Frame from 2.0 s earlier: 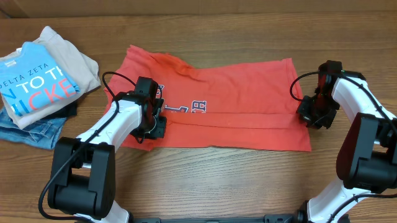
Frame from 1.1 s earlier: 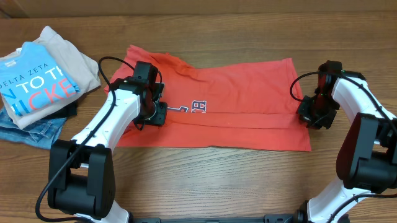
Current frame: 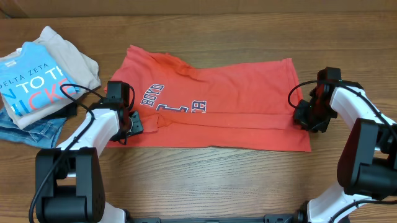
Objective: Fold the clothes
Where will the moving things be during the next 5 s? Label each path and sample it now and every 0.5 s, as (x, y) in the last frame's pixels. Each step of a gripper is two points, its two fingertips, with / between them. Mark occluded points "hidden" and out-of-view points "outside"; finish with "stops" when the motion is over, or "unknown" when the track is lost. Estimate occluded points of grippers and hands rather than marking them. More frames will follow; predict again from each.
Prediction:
red t-shirt: (206, 104) (206, 111) (207, 119) (207, 122) (207, 122) (207, 122) (207, 122) (206, 122) (206, 121) (204, 129) (205, 138)
robot's left gripper: (123, 135)/(136, 130) (124, 147)/(137, 141) (123, 168)/(141, 160) (103, 97)/(132, 88) (112, 74)/(137, 73) (131, 77)/(131, 77) (131, 85)/(131, 85) (131, 86)/(131, 86) (126, 73)/(126, 73) (113, 100)/(113, 100) (118, 127)/(118, 127)
robot's right gripper: (295, 125)/(302, 128) (299, 135)/(309, 140) (306, 128)/(316, 134) (303, 100)/(318, 107) (302, 93)/(318, 100) (305, 90)/(317, 95) (279, 70)/(294, 73) (284, 68)/(285, 68) (296, 60)/(296, 60) (313, 94)/(313, 94) (320, 108)/(320, 108)

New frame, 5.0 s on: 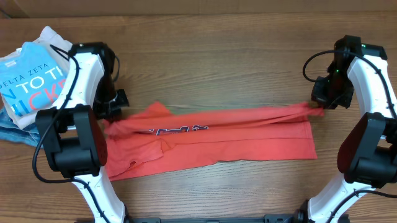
red t-shirt: (205, 138) (206, 141) (207, 142) (208, 143) (208, 143) (208, 143) (219, 140) (232, 136) (235, 135) (227, 137) (222, 139)
robot's left gripper: (117, 125)/(117, 125) (116, 130)/(116, 130) (115, 146)/(115, 146) (113, 151)/(114, 151) (108, 163)/(120, 160) (122, 145)/(134, 143) (123, 146)/(134, 143) (120, 131)/(132, 128) (122, 131)/(135, 127) stops
robot's right gripper: (320, 108)/(320, 108) (314, 122)/(315, 122) (314, 128)/(316, 129) (311, 128)/(317, 131) (310, 126)/(316, 129) (292, 135)/(308, 143) (294, 133)/(295, 134) (349, 113)/(350, 114) (291, 114)/(292, 114) (263, 125)/(264, 125) (246, 132)/(249, 131)

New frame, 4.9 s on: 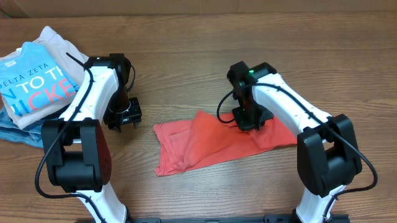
red t-shirt: (222, 139) (222, 138) (221, 138) (220, 138) (222, 137) (220, 137) (218, 136) (218, 136) (221, 136) (218, 133) (191, 125)
robot's left gripper: (122, 131)/(135, 127) (121, 131)/(135, 127) (121, 131)/(135, 127) (121, 132)/(135, 128) (121, 132)/(135, 128) (121, 132)/(135, 128) (121, 132)/(136, 128) (120, 135)/(137, 130) (149, 142)/(166, 137) (177, 143)/(187, 142) (151, 128)/(152, 127)
robot's right gripper: (250, 130)/(251, 130) (238, 116)/(247, 113) (249, 118)/(257, 117) (228, 128)/(237, 124) (250, 112)/(263, 109) (257, 130)/(268, 130) (230, 144)/(242, 139) (232, 149)/(244, 145) (232, 130)/(246, 126) (235, 129)/(250, 125) (247, 122)/(262, 120)

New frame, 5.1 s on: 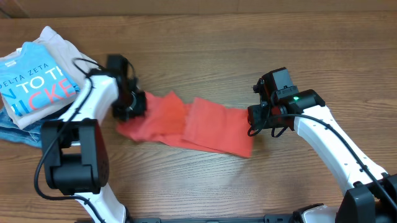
red t-shirt: (188, 124) (181, 121) (181, 121) (173, 120) (167, 117) (177, 120) (182, 122) stops
robot's left gripper: (140, 116)/(145, 115) (109, 107)/(135, 103) (119, 105)/(140, 106) (115, 103)/(116, 104) (134, 93)/(135, 93) (179, 103)/(181, 103) (188, 107)/(191, 108) (204, 122)/(211, 124) (163, 100)/(171, 100) (198, 147)/(204, 147) (179, 115)/(185, 115)
robot's right gripper: (249, 121)/(264, 119) (250, 122)/(265, 120) (250, 124)/(266, 123) (253, 121)/(269, 120) (254, 121)/(270, 120) (254, 122)/(269, 121) (253, 123)/(268, 122) (252, 122)/(268, 121) (242, 121)/(258, 119) (242, 121)/(258, 119) (219, 101)/(224, 100)

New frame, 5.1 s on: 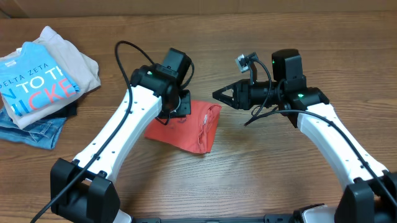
red t-shirt: (184, 123) (184, 123) (184, 122) (184, 122) (184, 123) (183, 123) (182, 123) (190, 117) (194, 114) (192, 118) (189, 126)
robot's left gripper: (173, 112)/(180, 111) (161, 96)/(170, 94) (173, 100)/(180, 99) (166, 95)/(174, 94) (140, 92)/(150, 91) (159, 118)/(168, 120) (155, 129)/(164, 128) (155, 151)/(161, 150) (146, 88)/(162, 91) (159, 107)/(172, 108) (162, 135)/(167, 133)
robot's right gripper: (212, 96)/(215, 94) (195, 107)/(196, 107) (194, 115)/(198, 115) (196, 115)/(201, 117) (208, 108)/(216, 107) (185, 126)/(193, 125) (186, 134)/(196, 135) (203, 110)/(213, 110) (207, 107)/(220, 106) (203, 126)/(218, 125) (210, 112)/(225, 112)

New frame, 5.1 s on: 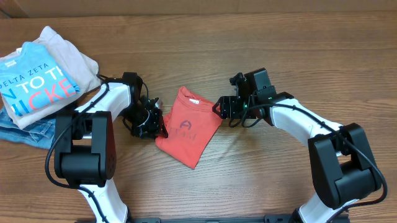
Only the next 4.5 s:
red t-shirt: (189, 127) (188, 126) (188, 126) (165, 118) (126, 105) (85, 89) (43, 65) (36, 69) (34, 72) (35, 76)
robot's left gripper: (161, 138)/(167, 136) (151, 109)/(174, 105) (164, 100)/(186, 105) (185, 106)/(194, 110) (150, 97)/(151, 97) (61, 64)/(63, 64) (28, 54)/(30, 53) (9, 58)/(12, 57) outside/(11, 75) outside/(22, 56)
robot's right gripper: (213, 110)/(229, 110) (213, 110)/(229, 110) (213, 110)/(229, 110) (214, 111)/(229, 110) (240, 104)/(254, 106) (259, 107)/(275, 110) (260, 109)/(276, 112) (260, 109)/(276, 112) stops

